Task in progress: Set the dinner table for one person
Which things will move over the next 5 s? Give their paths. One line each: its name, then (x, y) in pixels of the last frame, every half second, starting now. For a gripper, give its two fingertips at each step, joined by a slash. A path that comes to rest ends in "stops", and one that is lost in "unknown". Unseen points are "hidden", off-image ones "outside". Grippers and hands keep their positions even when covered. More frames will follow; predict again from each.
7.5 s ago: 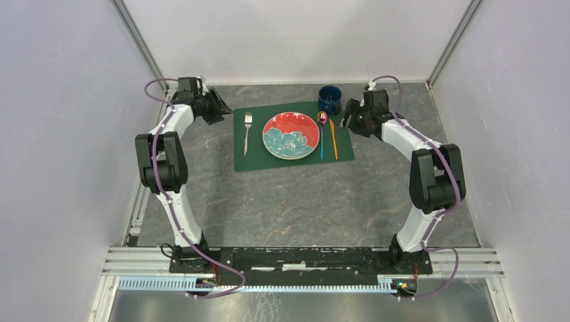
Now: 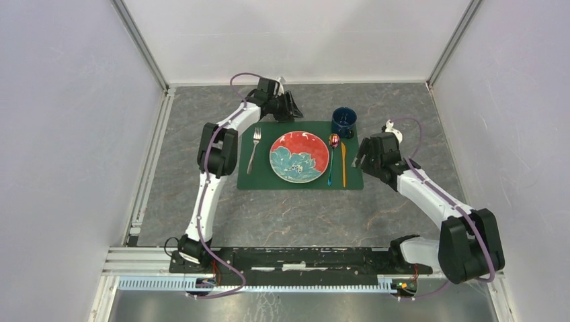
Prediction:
robot's left gripper: (294, 119)/(302, 116) (276, 103)/(284, 100) (245, 92)/(254, 86) (229, 88)/(238, 83) (229, 97)/(238, 91) (228, 95)/(237, 90) (226, 96)/(235, 91) (219, 97)/(228, 91) (217, 97)/(226, 91) (214, 97)/(223, 91) (212, 99)/(221, 92)
robot's right gripper: (355, 162)/(372, 169) (341, 156)/(357, 161) (344, 156)/(352, 158) (346, 166)/(352, 166) (342, 160)/(349, 160) (341, 161)/(346, 161) (343, 165)/(347, 165) stops

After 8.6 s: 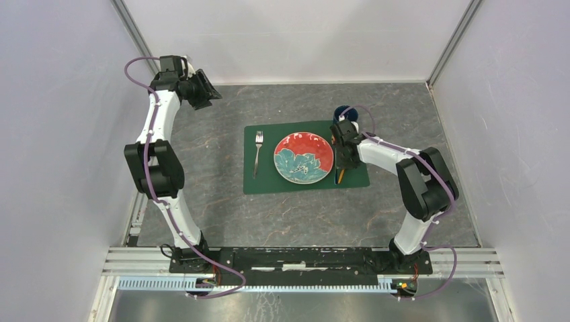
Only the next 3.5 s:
robot's right gripper: (343, 167)/(348, 167) (351, 167)/(354, 167) (351, 167)/(355, 167) (351, 166)/(371, 166) (346, 146)/(368, 146) (341, 130)/(365, 129) (341, 136)/(365, 135) (338, 135)/(363, 135)

